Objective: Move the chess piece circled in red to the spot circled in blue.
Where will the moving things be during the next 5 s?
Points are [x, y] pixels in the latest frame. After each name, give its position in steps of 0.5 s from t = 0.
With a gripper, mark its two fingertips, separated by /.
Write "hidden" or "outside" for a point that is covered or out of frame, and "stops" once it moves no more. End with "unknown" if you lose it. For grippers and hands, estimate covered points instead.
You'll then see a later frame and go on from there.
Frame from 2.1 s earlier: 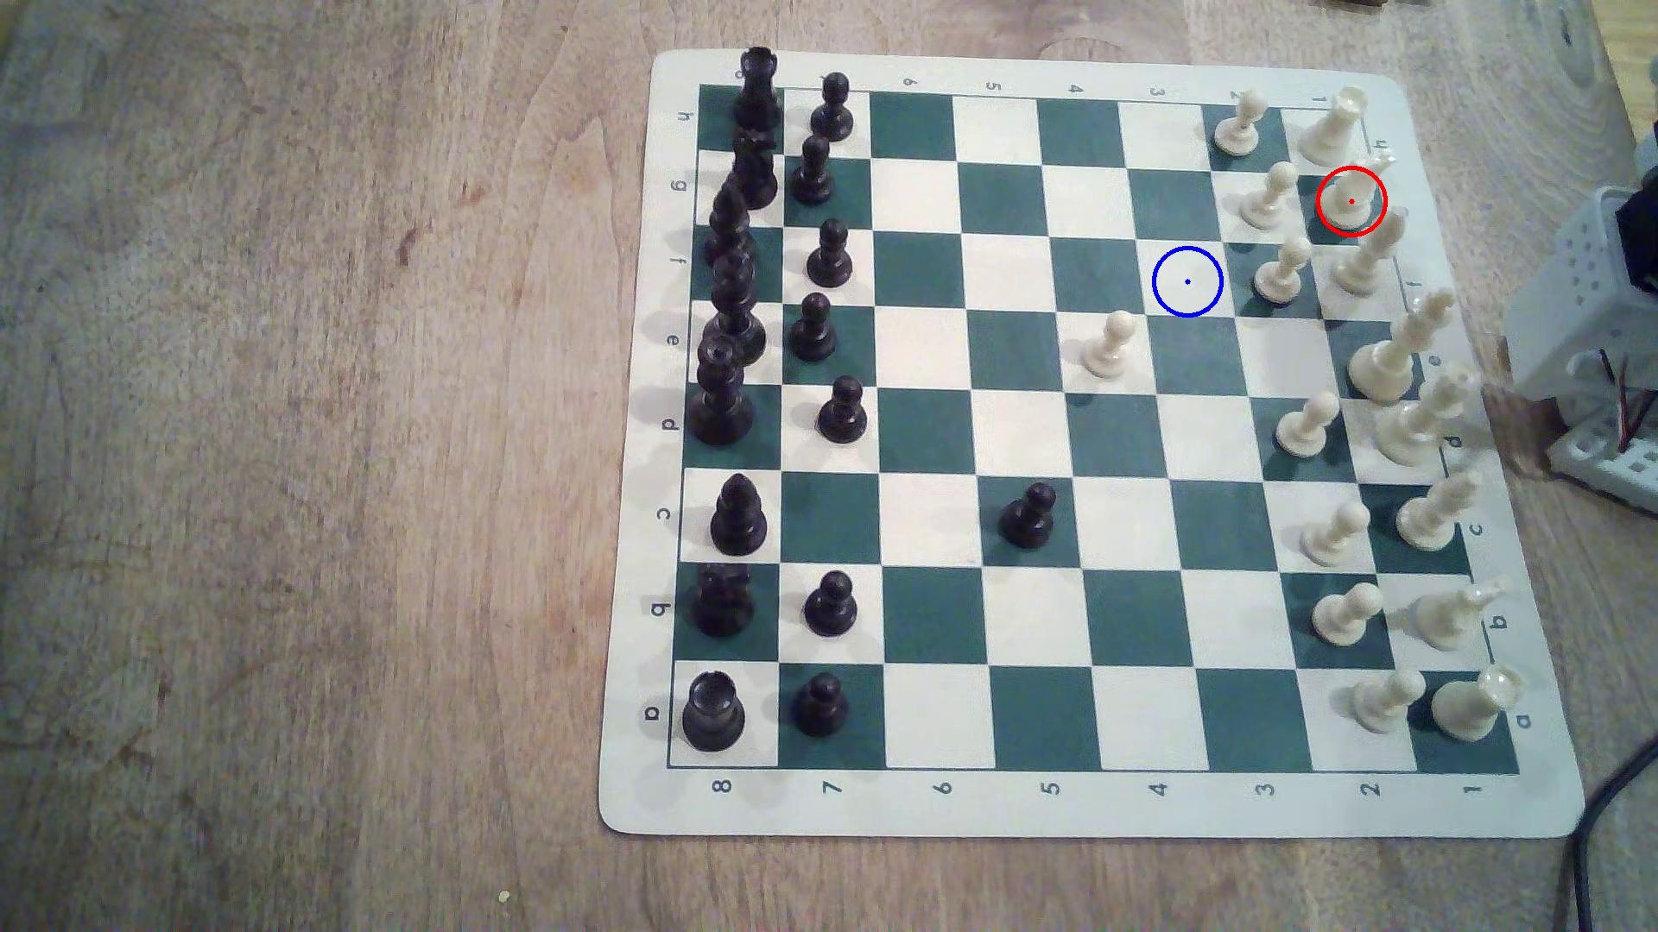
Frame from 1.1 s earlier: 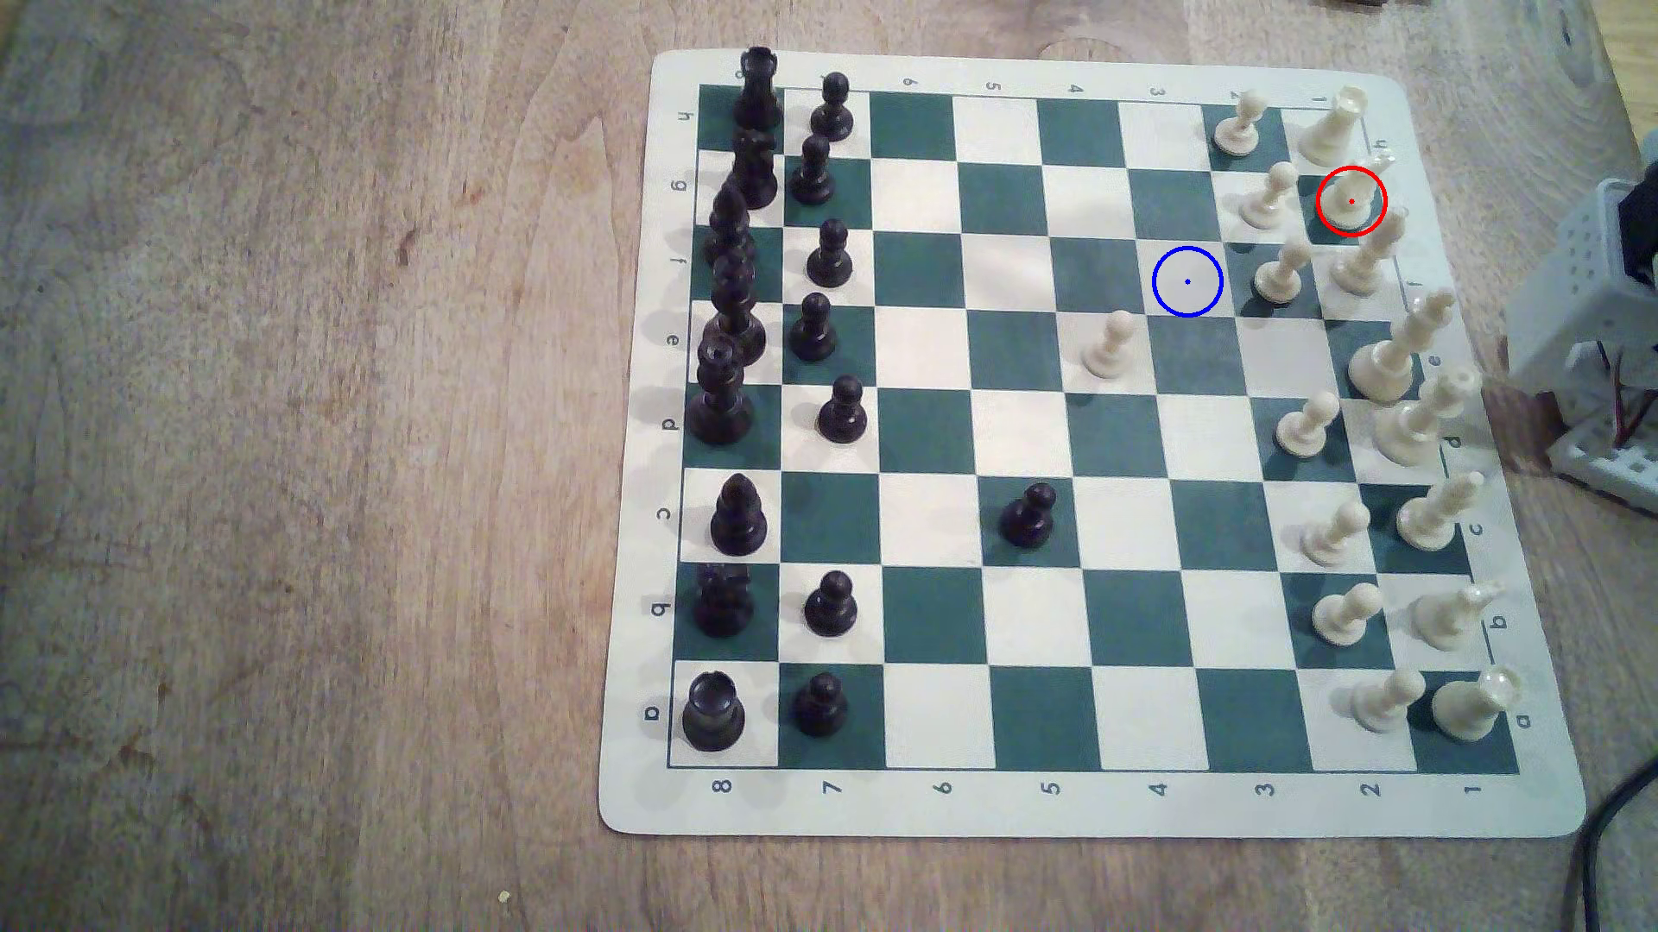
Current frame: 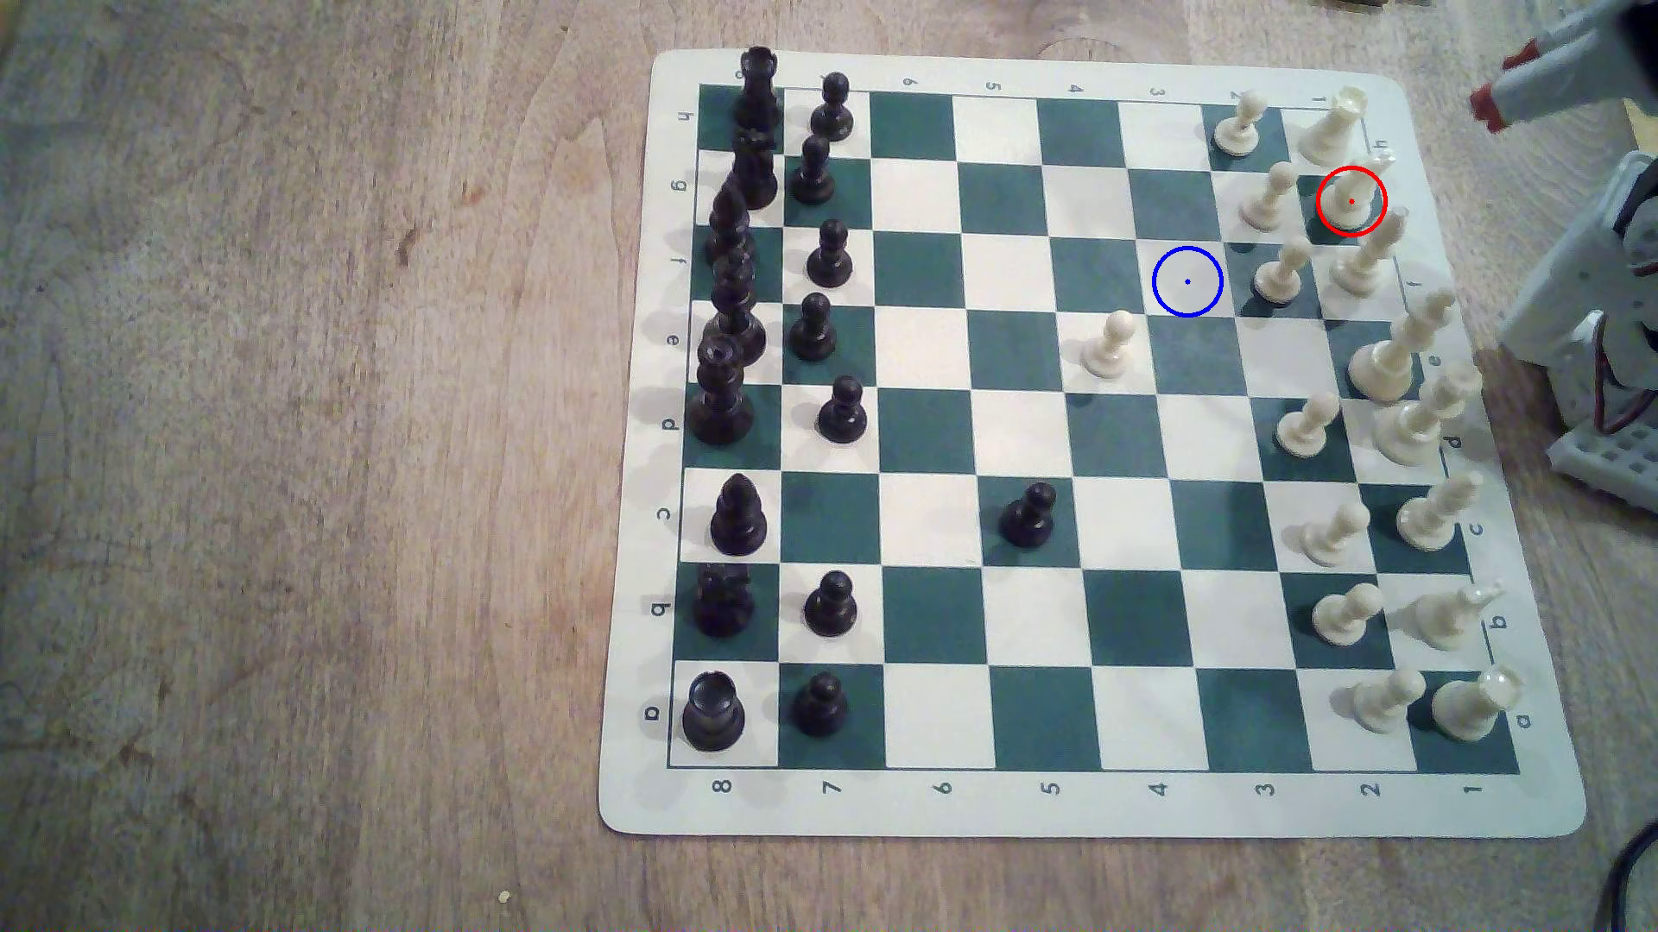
white chess knight: [1355, 189] [1355, 189] [1355, 189] [1355, 189] [1355, 189] [1355, 189] [1355, 189] [1353, 187] [1354, 182] [1349, 169] [1339, 152]
gripper: [1477, 115]/[1492, 94] [1458, 110]/[1473, 48] [1443, 116]/[1436, 71] [1408, 130]/[1400, 102] [1385, 171]/[1377, 139] [1360, 177]/[1350, 140] [1362, 182]/[1354, 146] [1353, 182]/[1347, 153] [1358, 186]/[1356, 177] [1383, 195]/[1381, 190] [1414, 156]/[1412, 150]

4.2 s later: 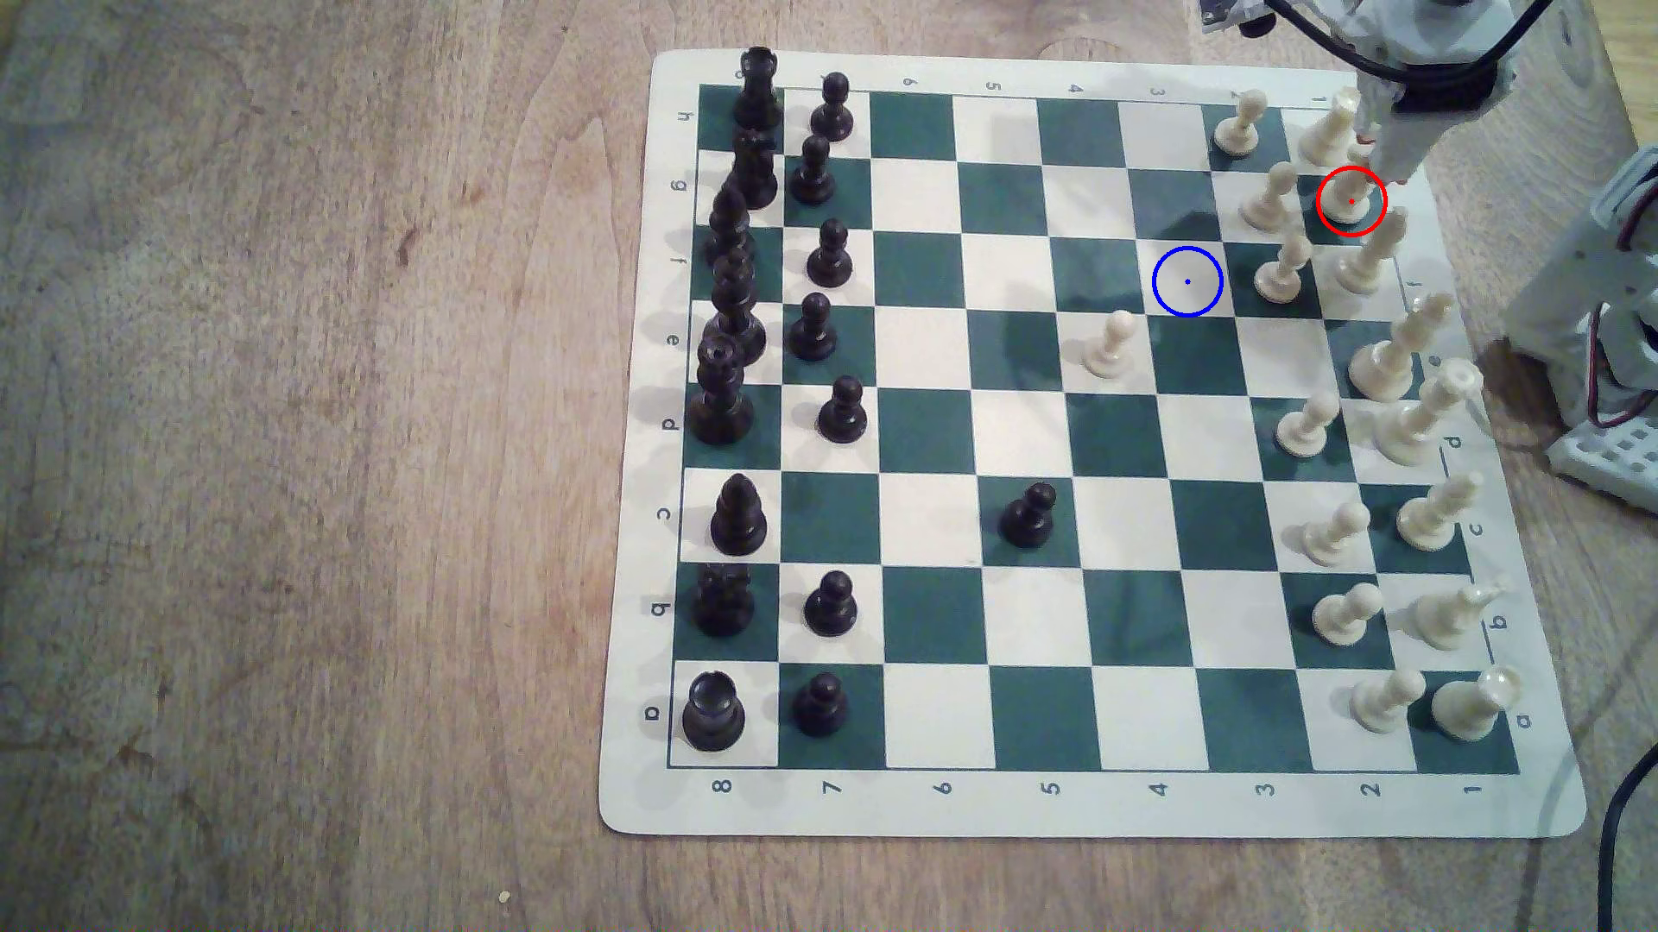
white chess knight: [1355, 179] [1345, 162] [1335, 145] [1312, 146] [1238, 214] [1218, 249] [1204, 260] stops
gripper: [1367, 191]/[1365, 186] [1400, 189]/[1398, 184] [1402, 119]/[1401, 113] [1339, 149]/[1337, 142] [1270, 237]/[1268, 230] [1242, 263]/[1241, 256] [1226, 279]/[1225, 273] [1221, 272]/[1220, 266] [1211, 267]/[1211, 262] [1205, 268]/[1204, 249] [1261, 248]/[1255, 205]

